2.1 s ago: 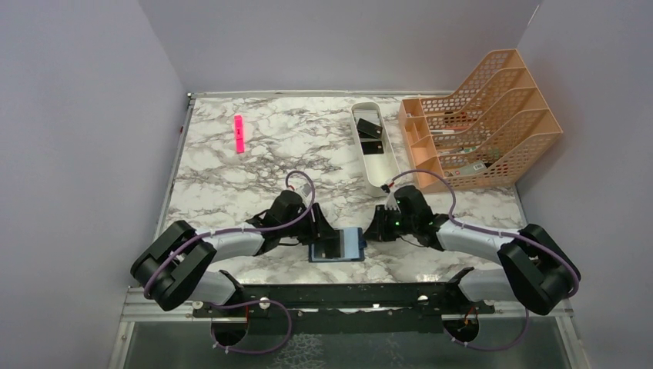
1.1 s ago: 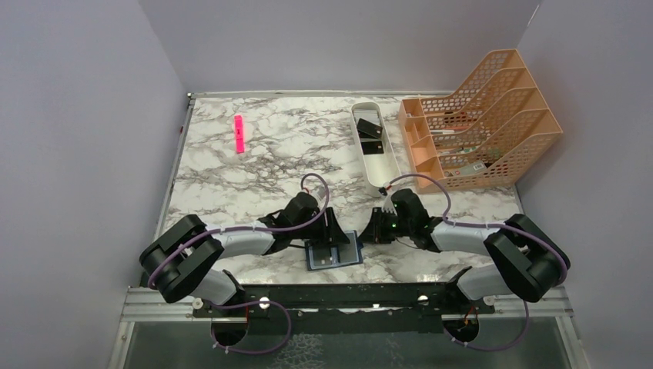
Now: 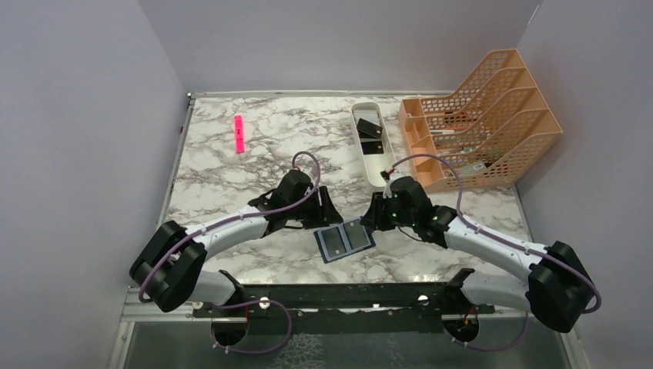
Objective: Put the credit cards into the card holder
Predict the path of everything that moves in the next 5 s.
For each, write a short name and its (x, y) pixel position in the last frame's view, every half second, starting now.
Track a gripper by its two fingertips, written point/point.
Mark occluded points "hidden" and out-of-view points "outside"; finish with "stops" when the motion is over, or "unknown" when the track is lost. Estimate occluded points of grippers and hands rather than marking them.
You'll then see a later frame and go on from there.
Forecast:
blue card holder: (344, 240) (344, 241) (343, 240) (342, 238) (341, 238) (336, 240) (331, 243) (332, 243) stops
robot's left gripper: (330, 222)/(342, 219) (302, 219)/(314, 214) (301, 227)/(311, 221) (301, 228)/(312, 222) (301, 228)/(311, 222) (303, 226)/(308, 224) (298, 238)/(308, 233) (309, 240)/(315, 237) (313, 238)/(317, 236) (316, 232)/(317, 232) (318, 230)/(318, 230)
robot's right gripper: (361, 222)/(366, 221) (330, 241)/(342, 236) (325, 244)/(341, 235) (317, 246)/(341, 233) (323, 242)/(339, 233) (318, 242)/(331, 237) stops

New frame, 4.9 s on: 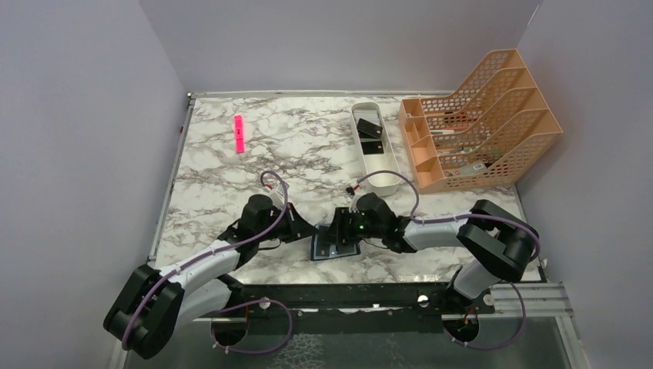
blue card holder: (336, 243) (338, 237) (339, 235) (340, 234) (344, 234) (342, 231) (340, 227) (337, 227) stops
black credit card: (347, 242) (347, 236) (346, 235) (347, 234) (351, 234) (348, 231) (346, 227) hidden hidden hidden hidden
robot's left gripper: (318, 230)/(318, 230) (321, 225)/(321, 225) (323, 223)/(323, 223) (328, 222)/(328, 222) (331, 219)/(331, 219) (326, 218)/(326, 218) (333, 214)/(333, 214) (326, 213)/(326, 213) (305, 214)/(312, 212) (308, 202)/(317, 201) (333, 214)/(337, 214)
robot's right gripper: (321, 239)/(332, 237) (328, 232)/(351, 228) (341, 234)/(347, 233) (332, 232)/(337, 230) (341, 230)/(349, 228) (362, 231)/(369, 230) (351, 230)/(356, 229) (357, 232)/(363, 231) (351, 217)/(365, 212) (345, 208)/(355, 205) (348, 161)/(366, 152)

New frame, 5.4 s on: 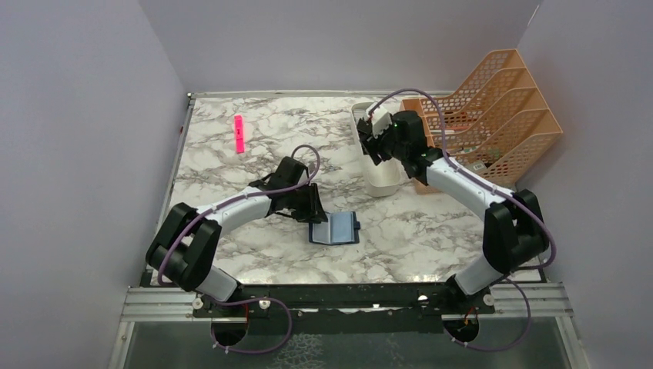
black credit card: (369, 128) (369, 128) (367, 131) (363, 135) (359, 139) (353, 165) (350, 180) (348, 184) (344, 188) (338, 199) (330, 212)
robot's left gripper: (322, 220)/(327, 219) (318, 223)/(322, 222) (314, 222)/(319, 221) (314, 222)/(319, 221) (318, 213)/(324, 211) (325, 180)/(334, 179) (329, 178)/(336, 176) (332, 178)/(338, 176) (337, 177)/(337, 177) (331, 194)/(331, 194) (326, 216)/(326, 216)
robot's right gripper: (367, 150)/(381, 136) (367, 146)/(376, 129) (368, 141)/(373, 131) (372, 129)/(372, 129) (371, 126)/(371, 126) (364, 174)/(364, 174) (363, 187)/(363, 187) (363, 185)/(363, 185) (355, 190)/(355, 190) (358, 197)/(362, 197) (355, 212)/(366, 213)

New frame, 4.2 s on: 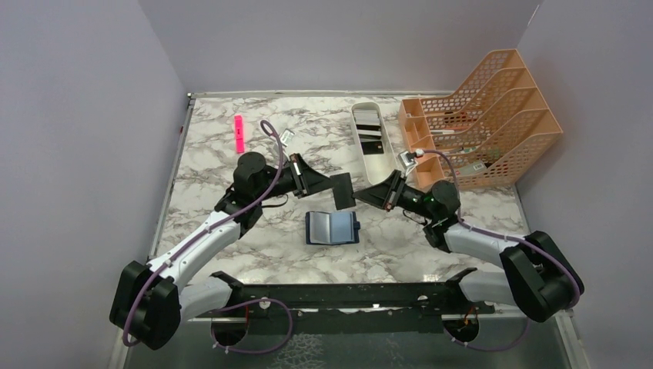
black credit card: (343, 191) (335, 204) (326, 218) (319, 229) stops
robot's left gripper: (336, 181)/(336, 181) (329, 206)/(329, 206) (324, 217)/(324, 217) (317, 220)/(317, 220) stops
robot's right gripper: (354, 193)/(354, 194) (359, 197)/(366, 198) (351, 220)/(361, 220) (351, 222)/(356, 222) (350, 221)/(355, 221) (348, 221)/(355, 220) (345, 228)/(350, 228) stops

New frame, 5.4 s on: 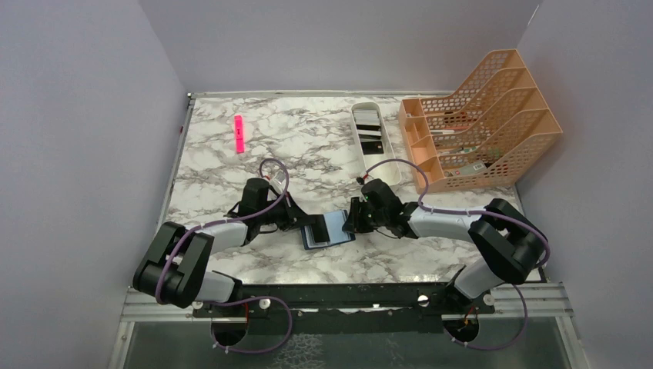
robot's left gripper: (314, 219)/(314, 219) (314, 221)/(314, 221) (314, 220)/(314, 220) (315, 221)/(315, 221) (315, 221)/(315, 221) (314, 222)/(317, 221) (313, 222)/(319, 219) (317, 222)/(323, 219) (310, 224)/(322, 219) (319, 229)/(331, 224) (325, 231)/(336, 226)

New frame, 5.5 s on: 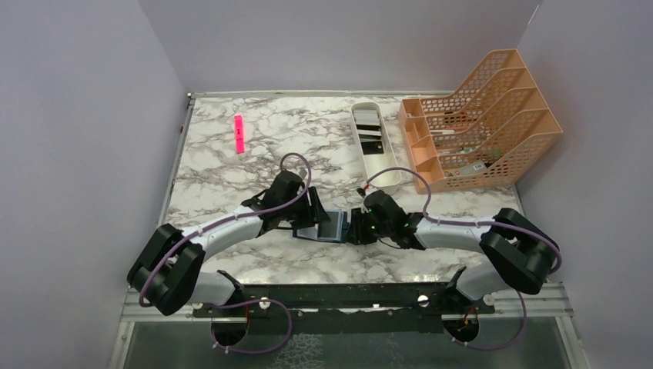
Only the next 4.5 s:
blue card holder: (322, 226) (321, 226) (320, 225) (320, 222) (323, 222) (325, 224) (325, 227) (328, 229) (335, 232) (341, 233)
robot's left gripper: (316, 223)/(329, 219) (301, 213)/(315, 208) (289, 218)/(305, 211) (303, 223)/(312, 218) (305, 215)/(313, 211) (318, 220)/(321, 219) (323, 224)/(325, 223) (321, 222)/(325, 221) (319, 225)/(324, 223) (325, 232)/(331, 231)
robot's right gripper: (345, 239)/(350, 237) (345, 225)/(350, 219) (341, 232)/(345, 221) (339, 233)/(342, 223) (335, 227)/(335, 226) (331, 228)/(331, 226) (331, 230)/(331, 229) (329, 229)/(329, 228) (328, 230)/(329, 224) (340, 235)/(344, 228)

